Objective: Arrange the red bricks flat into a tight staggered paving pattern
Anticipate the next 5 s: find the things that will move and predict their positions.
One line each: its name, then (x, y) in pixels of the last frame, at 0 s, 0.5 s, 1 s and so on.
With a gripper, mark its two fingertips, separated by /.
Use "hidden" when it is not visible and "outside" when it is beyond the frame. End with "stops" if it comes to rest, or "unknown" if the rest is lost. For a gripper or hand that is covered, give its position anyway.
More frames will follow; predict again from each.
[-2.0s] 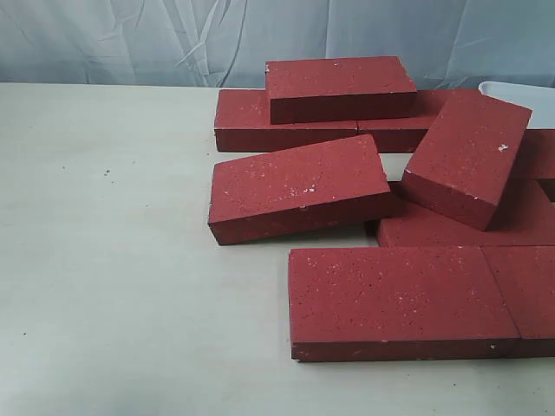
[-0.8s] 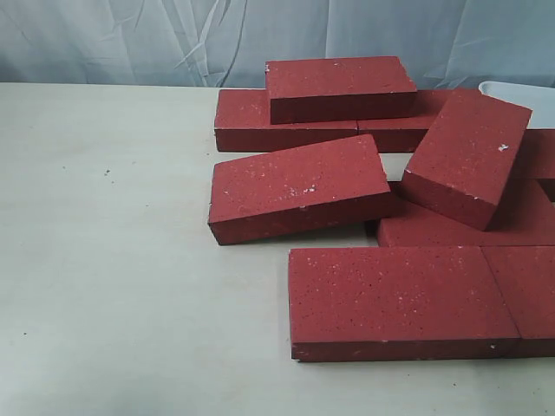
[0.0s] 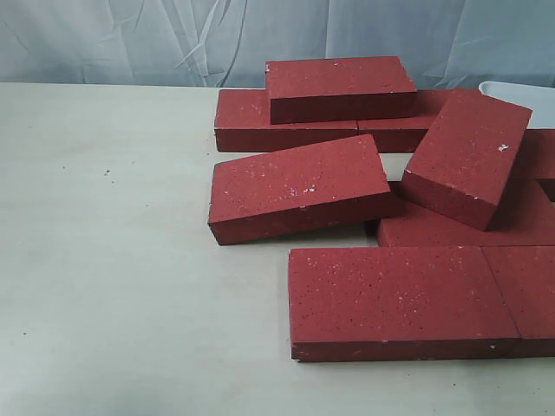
red brick: (467, 159) (467, 159) (467, 159) (467, 159) (467, 159) (467, 159) (467, 159) (468, 159) (468, 159) (477, 164) (479, 165)
robot's right gripper: outside outside outside outside outside outside (456, 137)/(456, 137) (394, 158)/(394, 158) (404, 151)/(404, 151) (426, 158)/(426, 158) (417, 160)/(417, 160)

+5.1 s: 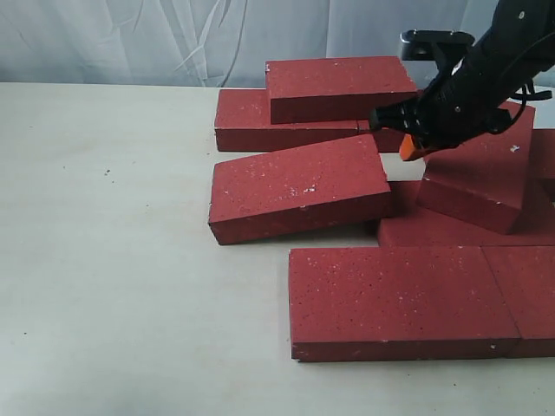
red brick: (479, 165) (479, 165) (483, 165) (498, 166) stops
robot's right gripper: (406, 157)/(406, 157) (402, 136)/(402, 136) (400, 164)/(400, 164) (437, 189)/(437, 189) (435, 158)/(435, 158) (420, 144)/(420, 144) (407, 138)/(407, 138) (404, 140)/(404, 140) (403, 147)/(403, 147) (402, 150)/(402, 150) (403, 154)/(403, 154)

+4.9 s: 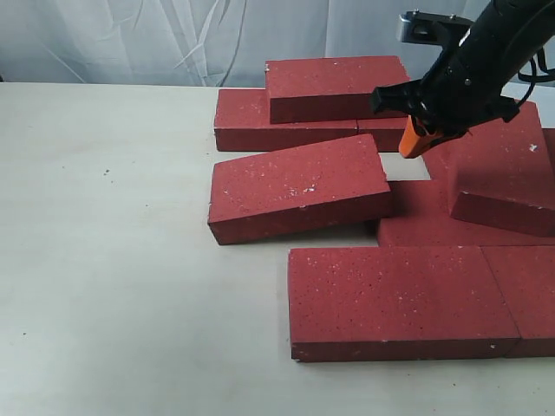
red brick: (300, 189) (300, 189) (300, 189) (300, 189) (296, 190) (279, 198) (265, 198) (265, 198) (265, 198) (265, 191) (268, 182)
robot's left gripper: outside (29, 169)/(30, 169) (126, 193)/(126, 193) (121, 195)/(121, 195) (124, 209)/(124, 209) (131, 225)/(131, 225) (133, 223)/(133, 223) (137, 210)/(137, 210) (140, 212)/(140, 212) (160, 224)/(160, 224) (178, 204)/(178, 204)
robot's right gripper: (403, 154)/(403, 154) (403, 153)/(403, 153) (402, 149)/(402, 149) (404, 159)/(404, 159) (400, 187)/(400, 187) (380, 198)/(380, 198) (349, 194)/(349, 194) (322, 196)/(322, 196) (298, 241)/(298, 241) (300, 222)/(300, 222) (298, 210)/(298, 210)

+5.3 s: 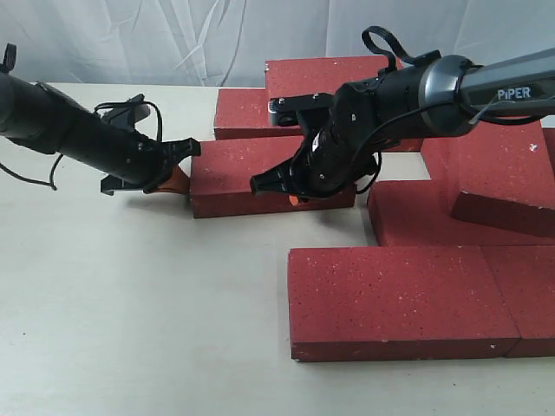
red brick: (271, 176) (281, 171) (291, 167) (300, 165) (304, 167) (304, 167) (304, 167) (304, 167) (306, 167) (309, 167) (321, 166)
robot's left gripper: (191, 191)/(191, 191) (201, 190)/(201, 190) (216, 183)/(216, 183) (223, 165)/(224, 164) (188, 175)/(189, 175) (145, 161)/(146, 161) (159, 131)/(160, 131) (158, 130)/(158, 130) (166, 172)/(166, 172) (203, 184)/(204, 184) (241, 172)/(241, 172)
robot's right gripper: (295, 202)/(295, 202) (303, 197)/(303, 197) (312, 200)/(312, 200) (315, 204)/(315, 204) (328, 168)/(328, 168) (392, 171)/(392, 171) (396, 167)/(396, 167) (395, 164)/(395, 164) (394, 162)/(394, 162) (395, 166)/(395, 166) (396, 174)/(396, 174)

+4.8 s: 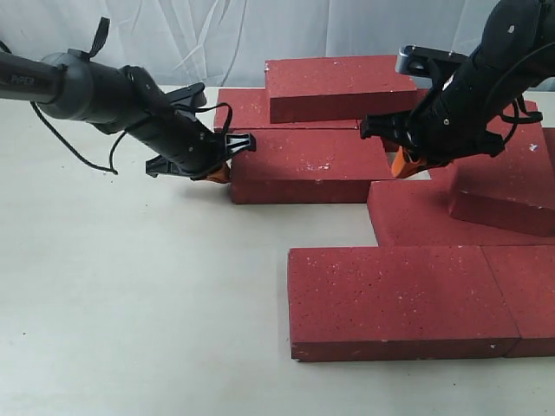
red brick: (311, 166) (336, 166) (361, 165) stops
robot's left gripper: (229, 179)/(229, 179) (253, 175)/(254, 175) (281, 176)/(281, 176) (270, 186)/(270, 186) (283, 183)/(283, 183) (236, 207)/(237, 207) (186, 191)/(186, 191) (163, 112)/(163, 112) (148, 77)/(148, 78) stops
robot's right gripper: (396, 174)/(396, 174) (397, 176)/(397, 176) (397, 177)/(397, 177) (395, 177)/(395, 177) (395, 177)/(395, 177) (394, 163)/(394, 163) (397, 158)/(397, 158) (436, 152)/(436, 152) (512, 150)/(512, 150) (493, 173)/(493, 173) (542, 157)/(542, 157)

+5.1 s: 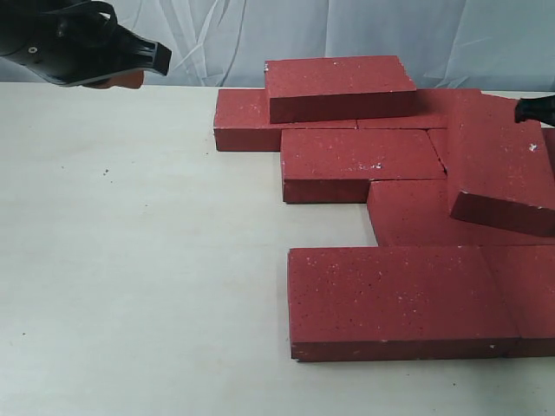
red brick: (501, 166) (482, 174) (404, 218) (391, 263) (391, 263) (391, 263) (391, 263) (390, 263) (375, 244) (355, 218) (348, 211)
robot's right gripper: outside outside (459, 193)/(459, 193) (432, 197)/(432, 197) (502, 165)/(502, 165) (495, 207)/(495, 207) (464, 242)/(464, 242) (421, 322)/(421, 322) (383, 302)/(383, 302) (346, 255)/(346, 255) (350, 130)/(350, 130)

